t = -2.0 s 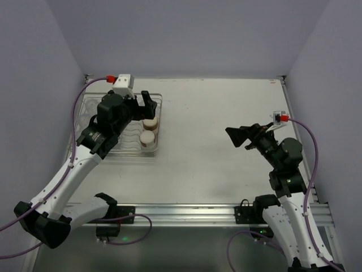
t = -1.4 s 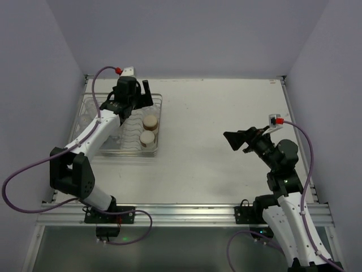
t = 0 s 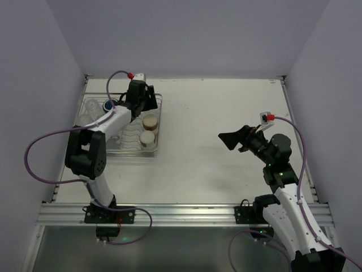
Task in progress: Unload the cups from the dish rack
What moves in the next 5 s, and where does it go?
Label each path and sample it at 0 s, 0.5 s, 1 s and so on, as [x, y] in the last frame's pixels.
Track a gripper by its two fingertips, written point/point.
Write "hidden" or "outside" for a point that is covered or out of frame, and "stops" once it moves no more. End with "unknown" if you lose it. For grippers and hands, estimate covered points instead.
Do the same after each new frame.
clear plastic tumbler: [150, 111] [162, 116] [174, 121] [178, 122] [185, 116] [194, 111] stops
robot's left gripper: [143, 104]/[156, 102] [139, 89]/[152, 87] [165, 118]/[171, 117] [170, 120]/[174, 120] [164, 117]/[175, 118] [136, 119]/[155, 123] [131, 128]/[150, 131] [131, 130]/[150, 132] [137, 126]/[155, 128] [142, 117]/[159, 118] [142, 119]/[159, 120]
robot's right gripper: [220, 134]/[230, 133] [204, 137]/[211, 135] [189, 125]/[193, 124] [182, 124]/[182, 123] [186, 120]/[186, 120] [192, 105]/[192, 105] [192, 114]/[192, 114] [186, 117]/[194, 113] [189, 107]/[199, 103] [202, 124]/[205, 123] [202, 125]/[206, 123]

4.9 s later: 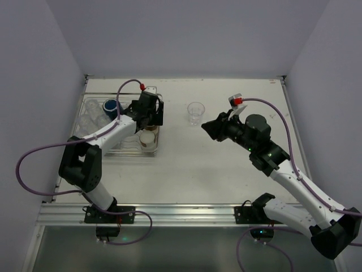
cream cup with brown band: [150, 124] [155, 120] [161, 117] [170, 115] [178, 120] [188, 120] [221, 104] [223, 112] [225, 116] [225, 116] hidden
robot's left gripper: [142, 119]/[159, 119] [144, 118]/[158, 118] [136, 104]/[151, 103] [158, 109]/[168, 108] [168, 114]/[174, 114] [161, 110]/[172, 111] [135, 125]/[152, 128] [132, 132]/[150, 135] [135, 135]/[153, 139] [137, 135]/[155, 139] [139, 137]/[156, 141]
robot's right gripper: [202, 125]/[206, 123] [198, 126]/[206, 123] [186, 127]/[194, 123] [180, 126]/[186, 123] [178, 123]/[180, 121] [185, 121]/[185, 120] [218, 106]/[219, 106] [219, 114]/[220, 114] [216, 117]/[221, 117] [215, 110]/[225, 109] [208, 114]/[217, 113]

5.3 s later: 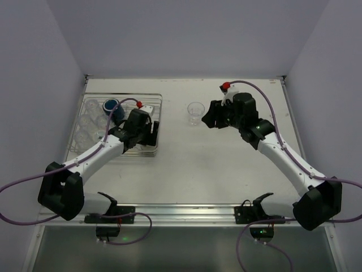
cream cup with brown band: [148, 140] [155, 127] [164, 118] [176, 126] [180, 125] [192, 112] [205, 111] [218, 110] [227, 109] stops
robot's left gripper: [141, 137]/[156, 139] [139, 126]/[153, 128] [156, 118]/[166, 120] [167, 125]/[173, 127] [167, 126]/[175, 129] [138, 121]/[156, 124] [130, 131]/[150, 134] [128, 131]/[148, 133] [128, 130]/[147, 132] [127, 130]/[146, 132] [125, 129]/[145, 131]
robot's right gripper: [203, 118]/[211, 117] [192, 119]/[199, 117] [182, 133]/[185, 129] [180, 136]/[183, 131] [179, 133]/[179, 132] [193, 108]/[194, 108] [222, 98]/[223, 97] [221, 105]/[222, 105] [222, 108]/[222, 108] [221, 109]/[222, 109] [216, 104]/[225, 103]

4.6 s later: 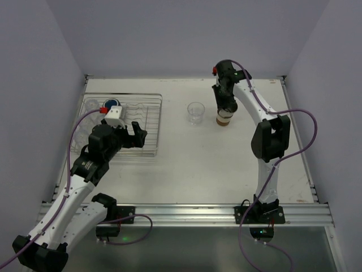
pale blue footed mug: hidden hidden [110, 140] [110, 140] [110, 140] [110, 140] [109, 136] [115, 128] [130, 118] [144, 122] [152, 120]
robot's left gripper: [127, 130]/[146, 132] [120, 129]/[140, 129] [98, 134]/[119, 126] [89, 141]/[107, 131] [95, 139]/[111, 130] [98, 139]/[110, 132] [96, 131]/[108, 124] [99, 121]/[111, 114] [116, 111]/[125, 105] [132, 113]/[140, 109] [140, 115]/[145, 110]
robot's right gripper: [220, 109]/[223, 109] [214, 103]/[223, 102] [192, 119]/[201, 116] [192, 127]/[200, 123] [192, 128]/[199, 124] [192, 128]/[200, 124] [188, 126]/[195, 123] [173, 131]/[177, 126] [155, 135]/[159, 130] [148, 130]/[150, 124] [148, 127]/[148, 126]

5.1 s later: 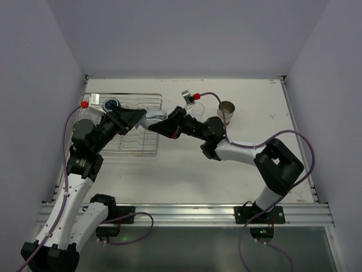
pale blue footed mug: [153, 120] [174, 125] [233, 98] [255, 102] [251, 111] stops
robot's left gripper: [141, 115]/[145, 111] [137, 115]/[148, 112] [131, 127]/[147, 131] [137, 142]/[153, 149] [138, 142]/[154, 150] [138, 142]/[155, 150] [137, 141]/[154, 148] [116, 128]/[137, 127] [95, 117]/[115, 110] [93, 122]/[111, 114] [96, 127]/[111, 120]
robot's right gripper: [150, 128]/[150, 127] [166, 136]/[166, 134] [227, 98]/[229, 98] [248, 99]/[250, 100] [244, 109]/[246, 109] [246, 112]/[247, 113] [242, 109]/[251, 110] [242, 93]/[254, 96] [226, 107]/[234, 109] [224, 108]/[230, 108] [222, 109]/[228, 109]

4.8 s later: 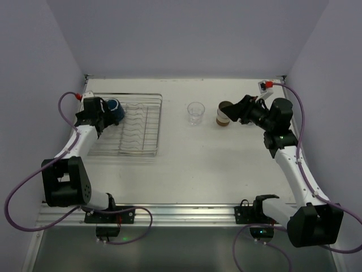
clear plastic tumbler: hidden hidden [110, 120] [140, 114] [158, 119] [163, 118] [178, 101] [194, 102] [197, 107] stops
robot's left gripper: [94, 127]/[110, 120] [98, 125]/[110, 119] [97, 120]/[110, 114] [139, 112]/[148, 112] [153, 117]/[158, 119] [153, 118]/[158, 121] [125, 115]/[143, 119] [122, 126]/[141, 129] [122, 126]/[141, 129] [121, 126]/[141, 128] [109, 128]/[129, 126]
robot's right gripper: [222, 108]/[229, 109] [220, 110]/[227, 110] [206, 116]/[213, 114] [175, 123]/[178, 120] [170, 121]/[170, 119] [165, 119]/[165, 119] [171, 99]/[171, 99] [190, 100]/[191, 100] [191, 104]/[191, 104] [188, 106]/[192, 104] [186, 103]/[195, 100]

